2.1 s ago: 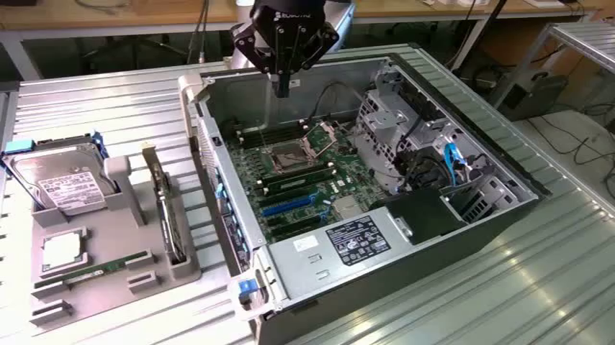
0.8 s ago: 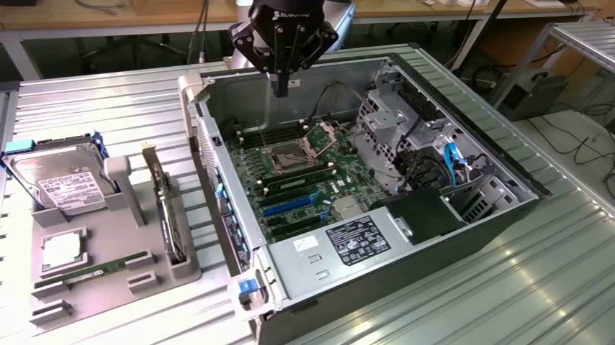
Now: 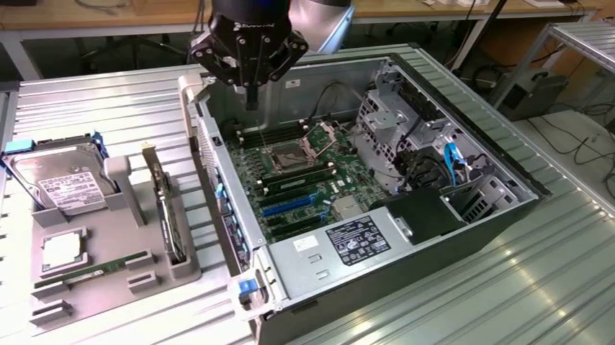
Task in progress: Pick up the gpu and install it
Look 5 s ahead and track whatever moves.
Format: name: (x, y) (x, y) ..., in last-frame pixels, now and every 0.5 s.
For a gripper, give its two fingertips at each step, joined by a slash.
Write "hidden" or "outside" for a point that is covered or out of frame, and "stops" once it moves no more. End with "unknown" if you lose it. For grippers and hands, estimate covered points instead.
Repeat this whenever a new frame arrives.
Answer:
gripper: (251, 106)/(251, 106) (233, 116)/(233, 116) (217, 125)/(217, 125) (198, 135)/(197, 135) (178, 143)/(177, 144) (156, 153)/(156, 154) (146, 161)/(145, 162) (146, 164)/(146, 164) stops

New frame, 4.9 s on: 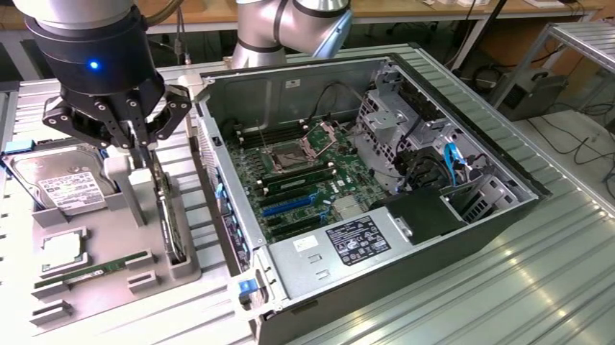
gripper: (148, 164)/(145, 164) (158, 162)/(134, 166) (162, 166)/(134, 171) (165, 170)/(137, 175) (166, 173)/(139, 179) (167, 177)/(140, 183) (167, 181)/(141, 187) (167, 186)/(141, 191) (167, 190)/(141, 196) (169, 196)/(144, 202) (170, 200)/(146, 206)

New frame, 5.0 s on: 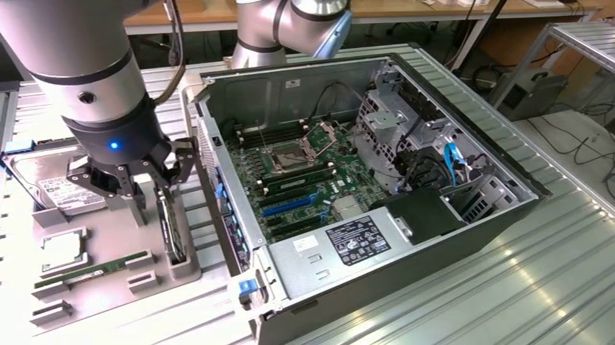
gripper: (170, 200)/(146, 206) (172, 205)/(148, 210) (174, 209)/(150, 214) (175, 212)/(152, 217) (176, 214)/(153, 219) (176, 215)/(153, 220) (176, 215)/(153, 220) (177, 215)/(154, 220) stops

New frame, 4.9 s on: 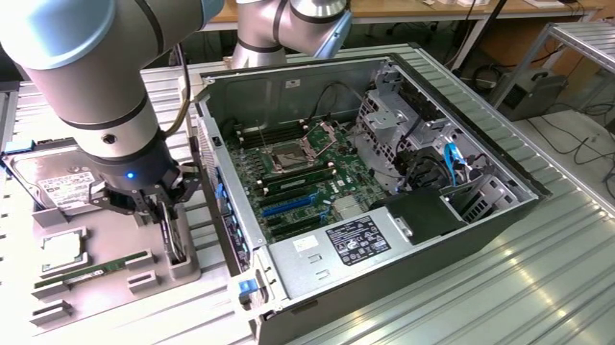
graphics card: (167, 211) (167, 212) (166, 212) (166, 212) (166, 211) (166, 210) (164, 205) (160, 198) (158, 188) (158, 178) (159, 169)
gripper: (175, 217)/(157, 221) (172, 218)/(160, 220) (172, 217)/(160, 220) (171, 217)/(159, 221) (171, 217)/(159, 220) (170, 214)/(158, 218) (169, 210)/(157, 214) (166, 201)/(154, 205) (164, 191)/(151, 195) (163, 180)/(150, 183) (165, 170)/(151, 174)

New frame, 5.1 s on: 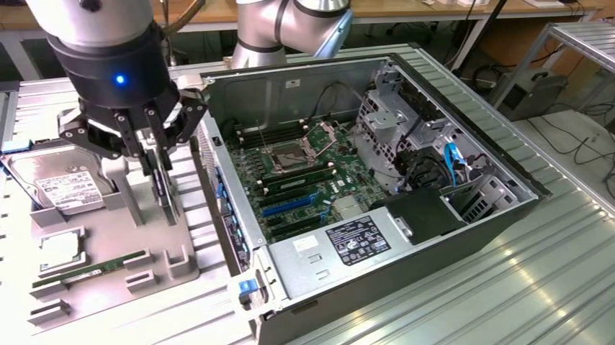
graphics card: (160, 168) (164, 158) (171, 148) (184, 138) (205, 131) (224, 127) (249, 126) (273, 126) (298, 126) (323, 126) (333, 127)
gripper: (166, 168)/(152, 172) (170, 158)/(156, 161) (177, 146)/(162, 150) (191, 130)/(175, 134) (209, 117)/(193, 120) (231, 113)/(216, 116) (262, 110)/(248, 113) (290, 112)/(277, 115) (309, 113)/(297, 116) (328, 116)/(317, 118) (340, 119)/(330, 121)

